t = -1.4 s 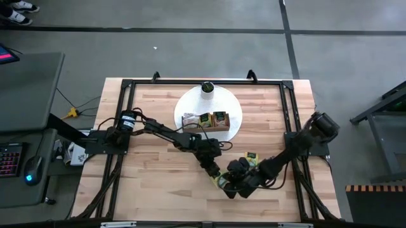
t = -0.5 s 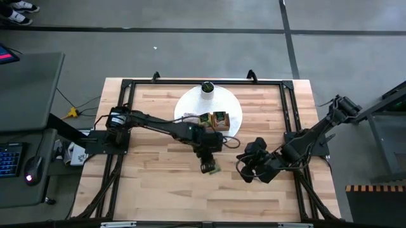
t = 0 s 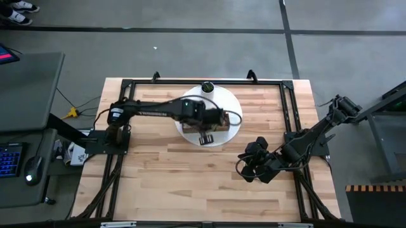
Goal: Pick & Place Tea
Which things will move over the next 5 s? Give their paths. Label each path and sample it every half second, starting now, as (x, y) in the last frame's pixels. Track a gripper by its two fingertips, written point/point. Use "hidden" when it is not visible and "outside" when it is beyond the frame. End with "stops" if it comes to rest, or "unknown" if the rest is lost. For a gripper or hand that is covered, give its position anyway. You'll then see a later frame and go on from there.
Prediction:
robot's left gripper: (208, 125)/(208, 125) (205, 113)/(205, 113) (206, 118)/(206, 118) (203, 116)/(203, 116) (205, 120)/(205, 120) (204, 121)/(204, 121) (205, 118)/(205, 121) (207, 115)/(208, 123) (235, 136)/(235, 143) (235, 142)/(236, 149) (235, 142)/(236, 149)
robot's right gripper: (238, 156)/(238, 156) (238, 156)/(238, 156) (239, 156)/(239, 156) (239, 156)/(239, 156) (239, 156)/(239, 156) (240, 155)/(240, 155) (241, 155)/(241, 155) (247, 153)/(247, 153) (255, 162)/(255, 162) (254, 169)/(254, 169) (253, 167)/(253, 167)

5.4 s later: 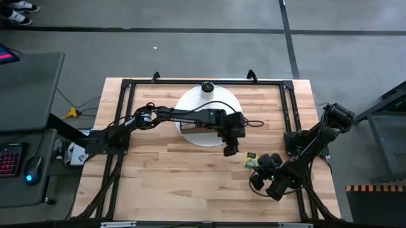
robot's left gripper: (237, 145)/(237, 152) (241, 143)/(241, 150) (240, 146)/(241, 152) (240, 149)/(242, 154) (242, 148)/(245, 154) (242, 153)/(245, 158) (245, 153)/(249, 157) (246, 153)/(250, 157) (245, 156)/(248, 158) (244, 155)/(244, 155) (244, 155)/(244, 155)

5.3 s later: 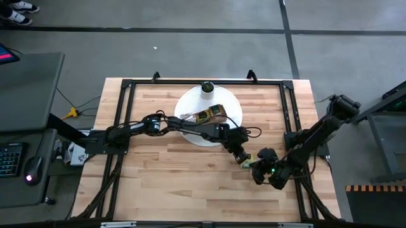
yellow tea packet: (247, 161) (246, 159) hidden hidden (228, 91) (217, 77) (208, 77) (199, 77) (199, 84) (211, 104) (209, 113)
robot's left gripper: (244, 155)/(244, 155) (244, 152)/(244, 152) (243, 136)/(243, 136) (237, 117)/(237, 117) (228, 91)/(228, 91) (211, 70)/(211, 70) (189, 63)/(189, 63) (165, 61)/(165, 61) (196, 80)/(196, 80) (205, 102)/(205, 102) (207, 118)/(207, 118)
robot's right gripper: (249, 166)/(249, 166) (250, 153)/(250, 153) (254, 144)/(254, 144) (255, 141)/(255, 141) (255, 141)/(255, 141) (255, 141)/(255, 141) (255, 141)/(255, 141) (255, 141)/(255, 141) (253, 139)/(253, 139) stops

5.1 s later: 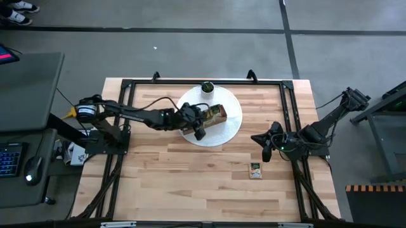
robot's left gripper: (207, 118)/(207, 118) (201, 114)/(201, 114) (201, 112)/(201, 112) (199, 114)/(199, 114) (200, 115)/(200, 115) (199, 112)/(202, 117) (214, 113)/(216, 119) (225, 143)/(225, 143) (248, 168)/(248, 168) (254, 178)/(254, 178) (251, 178)/(251, 178)
robot's right gripper: (251, 137)/(251, 137) (250, 138)/(250, 138) (250, 139)/(250, 139) (250, 139)/(250, 139) (250, 139)/(250, 139) (250, 140)/(250, 140) (251, 140)/(251, 140) (264, 133)/(264, 133) (277, 135)/(277, 135) (268, 150)/(268, 150) (261, 151)/(261, 151)

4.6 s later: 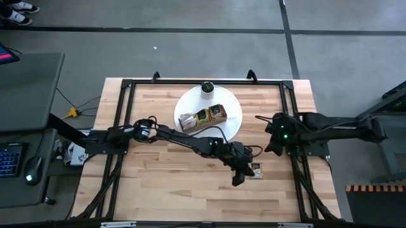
robot's right gripper: (265, 151)/(265, 151) (261, 151)/(261, 151) (258, 151)/(258, 151) (258, 151)/(258, 151) (258, 151)/(258, 151) (256, 150)/(256, 150) (257, 153)/(257, 153) (257, 155)/(260, 153) (256, 160)/(262, 158) (255, 167)/(260, 166) (256, 168)/(259, 167)

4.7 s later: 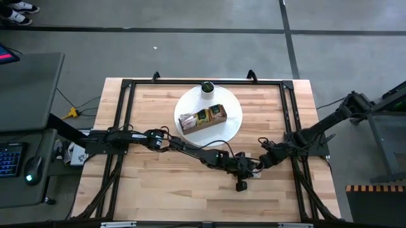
orange-brown tea packet: (255, 170) (255, 170) (254, 170) (254, 170) (253, 170) (251, 167) (250, 164) (250, 158) (254, 145) (260, 126) (259, 112)
robot's left gripper: (247, 175)/(247, 175) (247, 174)/(247, 174) (247, 174)/(247, 174) (247, 174)/(247, 174) (247, 176)/(248, 180) (241, 165)/(242, 172) (233, 152)/(233, 160) (227, 137)/(228, 145) (224, 121)/(226, 129) (220, 98)/(222, 106) (207, 104)/(209, 111)
robot's right gripper: (257, 170)/(261, 168) (256, 166)/(259, 165) (253, 167)/(256, 165) (254, 163)/(254, 163) (254, 163)/(254, 163) (253, 162)/(253, 162) (252, 160)/(252, 160) (250, 158)/(250, 158) (256, 146)/(256, 146) (266, 124)/(266, 124) (265, 114)/(265, 114)

